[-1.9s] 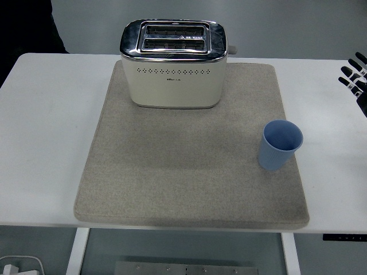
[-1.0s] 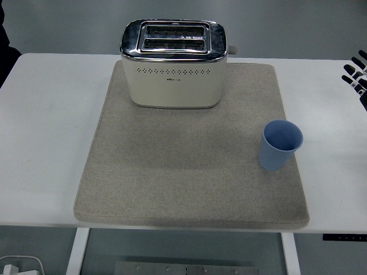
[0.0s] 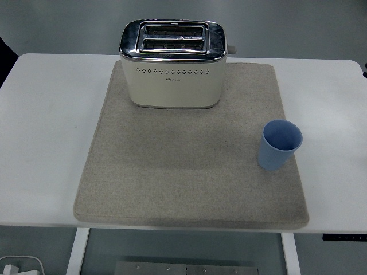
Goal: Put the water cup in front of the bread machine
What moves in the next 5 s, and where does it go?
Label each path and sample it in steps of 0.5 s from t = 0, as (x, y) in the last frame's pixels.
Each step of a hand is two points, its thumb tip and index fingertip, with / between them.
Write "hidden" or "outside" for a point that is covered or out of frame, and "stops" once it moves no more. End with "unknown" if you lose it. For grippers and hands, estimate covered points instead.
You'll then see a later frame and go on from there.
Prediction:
black and white robot hand: outside (346, 99)/(358, 74) (347, 129)/(358, 97) (333, 155)/(344, 118) (320, 170)/(331, 129) (308, 166)/(317, 126) (296, 163)/(304, 123) (287, 161)/(294, 121) (281, 160)/(288, 121) (277, 160)/(284, 120) (272, 158)/(277, 119)

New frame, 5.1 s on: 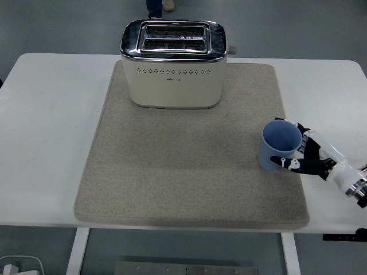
blue plastic cup: (279, 144) (279, 144) (278, 147) (278, 143) (278, 136) (269, 116) (235, 112) (196, 111) (171, 116) (169, 117) (176, 118)
black and white robot hand: (271, 158)/(275, 119) (268, 156)/(273, 118) (267, 157)/(274, 124) (266, 153)/(274, 121) (266, 147)/(274, 114) (258, 127)/(268, 93) (224, 124)/(232, 88) (187, 122)/(194, 87) (162, 127)/(169, 92) (160, 129)/(166, 94) (166, 128)/(174, 95)

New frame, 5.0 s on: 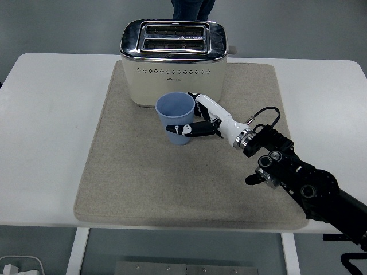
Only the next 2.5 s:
black and white robot hand: (166, 128)/(174, 95) (164, 129)/(173, 96) (164, 130)/(171, 93) (163, 131)/(168, 90) (171, 130)/(175, 89) (192, 130)/(195, 89)

